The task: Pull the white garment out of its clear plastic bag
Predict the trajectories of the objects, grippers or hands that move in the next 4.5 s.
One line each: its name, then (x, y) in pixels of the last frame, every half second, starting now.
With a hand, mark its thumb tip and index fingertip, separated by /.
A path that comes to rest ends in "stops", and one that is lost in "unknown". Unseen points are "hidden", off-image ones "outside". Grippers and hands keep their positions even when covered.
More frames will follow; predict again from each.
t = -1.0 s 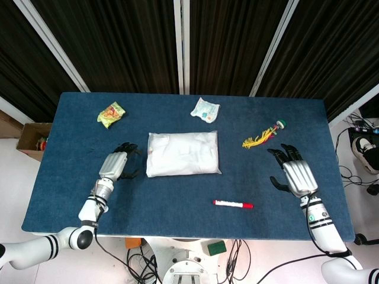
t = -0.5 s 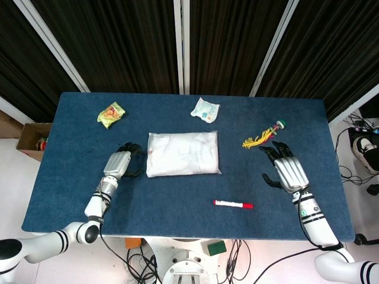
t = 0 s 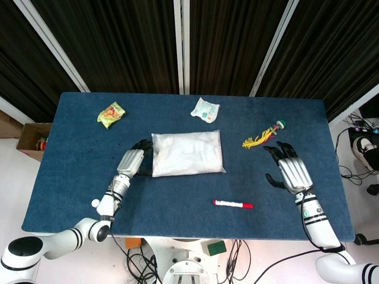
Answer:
white garment: (187, 154) (188, 154) (190, 155) (192, 159) (193, 162) (193, 163) (189, 164) (167, 168) (150, 170) (146, 172)
clear plastic bag: (188, 154) (188, 154) (190, 155) (193, 159) (194, 162) (194, 163) (199, 161) (224, 157) (245, 157) (245, 159)
left robot hand: (153, 173)/(153, 149) (155, 172)/(155, 151) (157, 173)/(157, 154) (161, 180)/(160, 162) (163, 185)/(162, 167) (163, 186)/(162, 168) (154, 182)/(157, 162) (128, 178)/(134, 156) (112, 174)/(114, 152) (112, 173)/(110, 146)
right robot hand: (266, 174)/(264, 147) (267, 175)/(264, 147) (263, 173)/(260, 147) (247, 175)/(246, 154) (233, 172)/(233, 160) (229, 171)/(229, 161) (236, 166)/(237, 159) (264, 162)/(266, 154) (284, 170)/(288, 151) (285, 180)/(290, 145)

